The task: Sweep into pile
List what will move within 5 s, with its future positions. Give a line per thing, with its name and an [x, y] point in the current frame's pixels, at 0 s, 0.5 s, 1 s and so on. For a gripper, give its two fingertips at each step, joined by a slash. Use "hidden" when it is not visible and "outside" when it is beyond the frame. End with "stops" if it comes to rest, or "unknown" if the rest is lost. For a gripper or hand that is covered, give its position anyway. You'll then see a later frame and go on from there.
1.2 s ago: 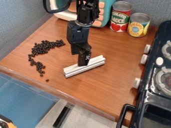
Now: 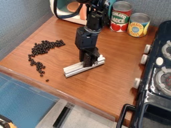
silver metal bar: [84, 67] [83, 66] [82, 64] [82, 67] [80, 68] [75, 73] [72, 75] [69, 74] [66, 73] [61, 71] [54, 67]
black robot gripper: [87, 67]/[83, 61] [86, 68]/[81, 61] [84, 69]/[80, 62] [84, 72]/[80, 66] [83, 73]/[79, 67] [78, 78]/[75, 72] [74, 81]/[71, 75] [71, 80]/[68, 74] [68, 79]/[65, 73] [63, 77]/[60, 71] [56, 73]/[54, 68]

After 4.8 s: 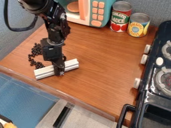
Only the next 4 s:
silver metal bar: [56, 69] [50, 65] [47, 59] [44, 52] [41, 49] [41, 52] [43, 54] [56, 51] [73, 52]
black beans: [42, 52] [42, 51] [42, 49] [42, 47] [40, 45] stops
black robot gripper: [59, 75]/[56, 69] [52, 70]/[50, 65] [49, 64]/[47, 59] [46, 57]/[44, 52] [44, 54]/[42, 49] [43, 57]/[41, 51] [45, 60]/[43, 54] [58, 57]/[56, 51] [76, 58]/[73, 52]

